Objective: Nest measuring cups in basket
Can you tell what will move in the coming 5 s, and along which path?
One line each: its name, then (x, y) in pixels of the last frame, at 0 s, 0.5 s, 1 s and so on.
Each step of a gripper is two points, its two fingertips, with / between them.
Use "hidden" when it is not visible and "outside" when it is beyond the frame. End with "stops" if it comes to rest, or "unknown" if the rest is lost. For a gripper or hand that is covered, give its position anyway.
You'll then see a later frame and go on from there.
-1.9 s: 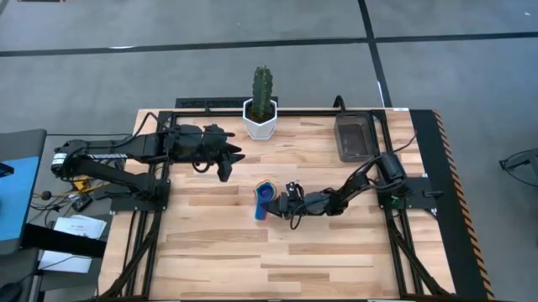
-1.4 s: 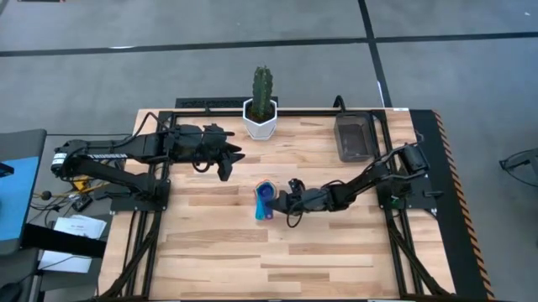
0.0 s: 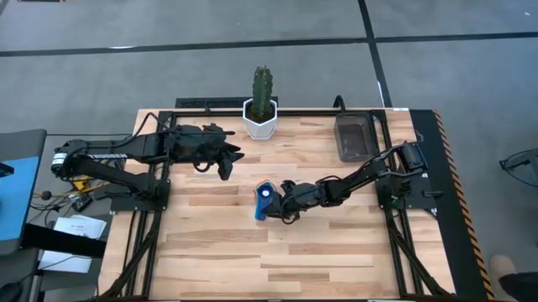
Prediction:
robot's left gripper: (241, 149)/(244, 154) (236, 158)/(240, 163) (259, 190)/(266, 195) (254, 201)/(268, 208) (255, 201)/(267, 207) (255, 201)/(268, 209) (262, 203)/(274, 211) (246, 194)/(259, 201) (247, 193)/(259, 199) (255, 194)/(267, 201) (256, 196)/(274, 205)
robot's right gripper: (261, 212)/(267, 216) (272, 211)/(279, 213) (301, 210)/(306, 208) (323, 207)/(332, 201) (327, 213)/(336, 206) (328, 215)/(337, 208) (326, 213)/(335, 206) (317, 208)/(325, 200) (320, 196)/(328, 187) (326, 197)/(335, 188) (329, 199)/(338, 190)

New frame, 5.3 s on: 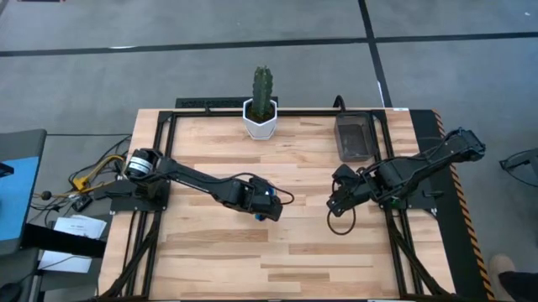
nested colorful measuring cups: (265, 198) (265, 198) (265, 198) (266, 196) (267, 193) (268, 192) (277, 190) (288, 177) (298, 167) (305, 148) (316, 151)
robot's left gripper: (256, 200)/(274, 208) (257, 204)/(275, 212) (260, 206)/(271, 211) (263, 206)/(268, 209) (264, 206)/(268, 208) (266, 206)/(268, 207) (278, 207)/(279, 208) (289, 198)/(290, 199) (300, 188)/(300, 188) (305, 165)/(305, 166) (317, 171)/(317, 171)
robot's right gripper: (330, 199)/(338, 190) (330, 199)/(339, 190) (330, 198)/(339, 190) (330, 198)/(339, 190) (331, 198)/(340, 190) (331, 199)/(340, 191) (331, 198)/(341, 190) (313, 203)/(317, 201) (323, 179)/(327, 177) (332, 149)/(337, 149) (332, 144)/(337, 145)

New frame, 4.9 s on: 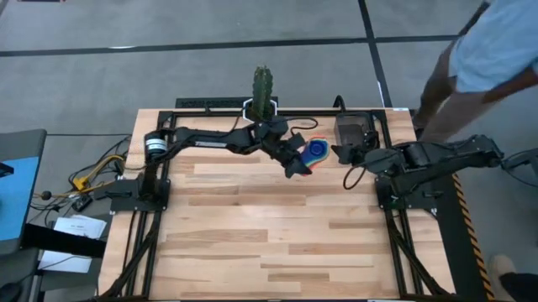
nested colorful measuring cups: (314, 153) (326, 142) (339, 132) (343, 134) (342, 144) (342, 154) (330, 161) (311, 166) (295, 171) (285, 179) (275, 186)
robot's left gripper: (312, 171)/(312, 171) (336, 167)/(336, 167) (349, 154)/(349, 154) (347, 147)/(347, 148) (346, 149)/(346, 149) (339, 165)/(339, 165) (332, 180)/(332, 180) (312, 184)/(312, 185) (296, 192)/(297, 192) (281, 199)/(281, 199) (275, 204)/(275, 204)
robot's right gripper: (331, 146)/(336, 147) (345, 131)/(350, 131) (350, 128)/(355, 128) (354, 123)/(359, 124) (351, 133)/(355, 134) (358, 144)/(362, 143) (364, 147)/(368, 146) (357, 153)/(361, 152) (336, 168)/(339, 167) (312, 185)/(315, 185) (301, 192)/(304, 192)

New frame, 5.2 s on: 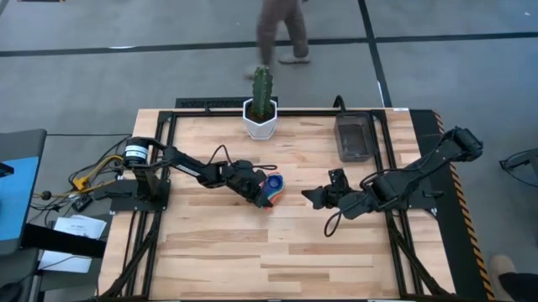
robot's left gripper: (272, 205)/(273, 206) (271, 206)/(272, 206) (267, 210)/(272, 211) (259, 210)/(265, 214) (256, 214)/(262, 217) (241, 199)/(248, 205) (243, 196)/(244, 196) (251, 198)/(251, 198) (254, 199)/(254, 200) (255, 201)/(255, 201) (249, 199)/(249, 199)
robot's right gripper: (301, 192)/(304, 192) (302, 192)/(305, 192) (294, 203)/(300, 203) (286, 214)/(294, 215) (282, 214)/(291, 215) (285, 208)/(294, 210) (274, 209)/(277, 210) (272, 209)/(273, 209) (270, 204)/(271, 204) (266, 205)/(267, 206) (272, 209)/(273, 209)

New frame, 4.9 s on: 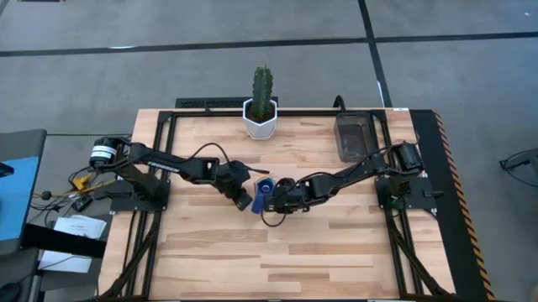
robot's left gripper: (249, 199)/(249, 199) (252, 202)/(252, 202) (254, 201)/(254, 201) (254, 204)/(254, 204) (255, 205)/(255, 205) (259, 202)/(259, 202) (265, 195)/(266, 195) (247, 191)/(247, 191) (221, 172)/(221, 172) (210, 166)/(210, 166) (209, 167)/(209, 167)
robot's right gripper: (272, 209)/(273, 210) (270, 206)/(270, 206) (267, 207)/(268, 207) (261, 208)/(262, 208) (271, 208)/(272, 208) (281, 205)/(283, 205) (292, 202)/(297, 201) (279, 210)/(290, 207) (259, 203)/(275, 198) (260, 205)/(281, 200) (262, 205)/(283, 201)

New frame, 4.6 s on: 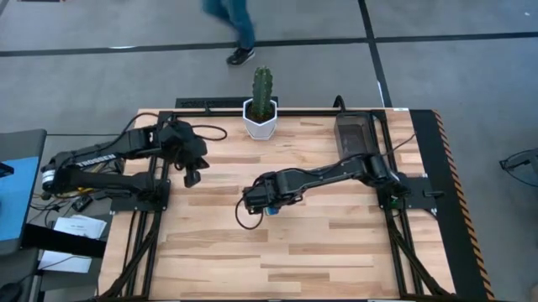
robot's right gripper: (260, 206)/(281, 201) (260, 204)/(281, 201) (257, 205)/(278, 202) (259, 204)/(276, 203) (261, 205)/(275, 204) (263, 204)/(275, 203) (265, 203)/(274, 202) (268, 202)/(276, 202) (272, 197)/(280, 196) (270, 201)/(282, 200) (267, 198)/(280, 197)

